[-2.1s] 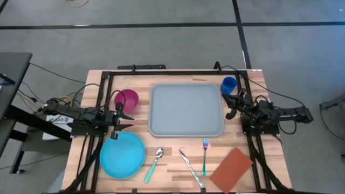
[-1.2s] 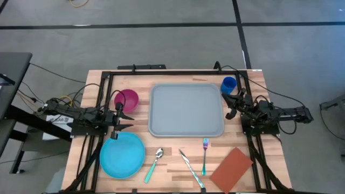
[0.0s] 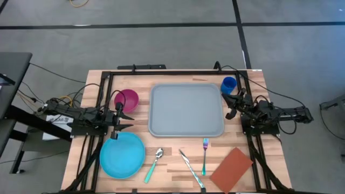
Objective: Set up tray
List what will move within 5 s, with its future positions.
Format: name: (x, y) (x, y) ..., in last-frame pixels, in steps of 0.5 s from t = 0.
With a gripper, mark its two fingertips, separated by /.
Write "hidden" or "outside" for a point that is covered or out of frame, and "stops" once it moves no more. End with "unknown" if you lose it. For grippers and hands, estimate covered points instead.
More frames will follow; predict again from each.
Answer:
robot's left gripper: (134, 120)/(134, 125) (134, 120)/(134, 125) (134, 120)/(134, 125) (134, 120)/(133, 125) (134, 119)/(133, 123) (134, 114)/(134, 119) (133, 109)/(134, 113) (132, 105)/(133, 109) (124, 91)/(126, 95) (124, 82)/(128, 85) (127, 83)/(130, 87)
robot's right gripper: (222, 94)/(222, 94) (222, 94)/(222, 94) (222, 94)/(222, 94) (222, 94)/(222, 94) (222, 94)/(222, 94) (223, 93)/(223, 93) (226, 90)/(226, 90) (226, 87)/(229, 84) (223, 82)/(227, 79) (223, 89)/(227, 86) (225, 88)/(229, 86)

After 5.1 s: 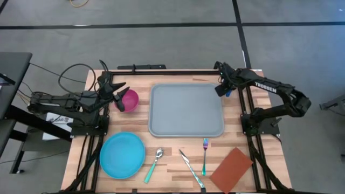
blue cup: (229, 85) (229, 86) (225, 86) (216, 92) (214, 92) stops
robot's left gripper: (127, 83)/(130, 87) (127, 83)/(130, 87) (127, 83)/(130, 87) (127, 84)/(130, 88) (128, 85)/(130, 88) (127, 85)/(130, 88) (127, 85)/(130, 89) (130, 98)/(132, 101) (133, 114)/(133, 118) (136, 125)/(135, 129) (135, 129)/(135, 134)
robot's right gripper: (225, 88)/(229, 85) (222, 89)/(225, 87) (222, 87)/(222, 87) (208, 96)/(208, 96) (211, 98)/(211, 97) (210, 96)/(211, 94) (208, 93)/(210, 89) (202, 88)/(204, 83) (188, 96)/(190, 89) (187, 103)/(188, 96) (187, 103)/(188, 97)

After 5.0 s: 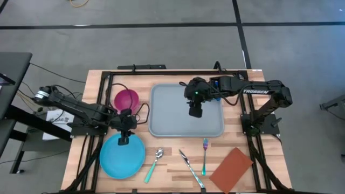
turquoise plate: (122, 155) (122, 155) (130, 159) (145, 150) (167, 127) (178, 115) stops
robot's left gripper: (135, 129)/(135, 134) (135, 132)/(135, 136) (135, 138)/(135, 138) (145, 133)/(145, 133) (162, 106)/(162, 106) (170, 96)/(170, 96) (169, 96)/(169, 97) (164, 92)/(165, 96) (140, 85)/(141, 90) (131, 104)/(133, 108) (131, 107)/(133, 111)
robot's right gripper: (187, 103)/(188, 97) (187, 104)/(189, 97) (187, 104)/(189, 97) (188, 104)/(189, 98) (193, 105)/(194, 99) (204, 99)/(207, 93) (204, 99)/(207, 93) (204, 99)/(207, 93) (204, 99)/(207, 93) (202, 101)/(205, 95) (196, 100)/(199, 95)

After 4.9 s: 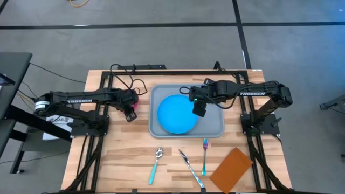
pink bowl: (126, 101) (126, 101) (127, 101) (126, 99) (125, 96) (125, 96) (137, 98) (160, 105) (177, 112) (180, 113) (182, 112)
robot's left gripper: (131, 107)/(133, 111) (132, 107)/(134, 110) (132, 108)/(134, 112) (131, 106)/(132, 110) (130, 103)/(132, 106) (130, 105)/(132, 108) (139, 106)/(139, 106) (160, 122)/(160, 122) (170, 123)/(170, 123) (173, 123)/(172, 124) (171, 117)/(169, 120)
robot's right gripper: (197, 101)/(199, 95) (196, 100)/(198, 94) (195, 100)/(197, 94) (194, 100)/(197, 94) (193, 100)/(196, 94) (194, 100)/(196, 94) (194, 100)/(196, 94) (204, 106)/(207, 100) (214, 108)/(217, 102) stops

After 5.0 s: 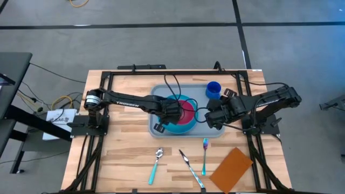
orange napkin: (231, 170) (231, 170) (231, 170) (231, 170) (231, 171) (229, 169) (223, 156) (218, 143) (213, 126) (208, 116) (207, 115)
robot's left gripper: (171, 117)/(169, 120) (158, 112)/(158, 116) (146, 114)/(146, 118) (145, 128)/(144, 132) (148, 123)/(148, 127) stops
robot's right gripper: (215, 109)/(218, 103) (220, 128)/(224, 122) (236, 149)/(241, 144) (238, 153)/(243, 149) (236, 151)/(240, 148) (234, 153)/(237, 151) (230, 152)/(230, 152) (218, 128)/(218, 128) (211, 105)/(211, 105) (207, 102)/(208, 100) (205, 102)/(207, 96)

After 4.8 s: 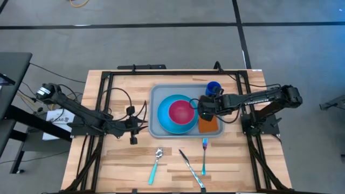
robot's right gripper: (206, 102)/(207, 98) (205, 110)/(208, 104) (215, 98)/(218, 94) (211, 95)/(214, 91) (209, 94)/(212, 90) (210, 94)/(213, 91) (212, 90)/(212, 90) (213, 91)/(213, 91) (210, 93)/(210, 93) (210, 97)/(210, 97) (207, 93)/(209, 91)

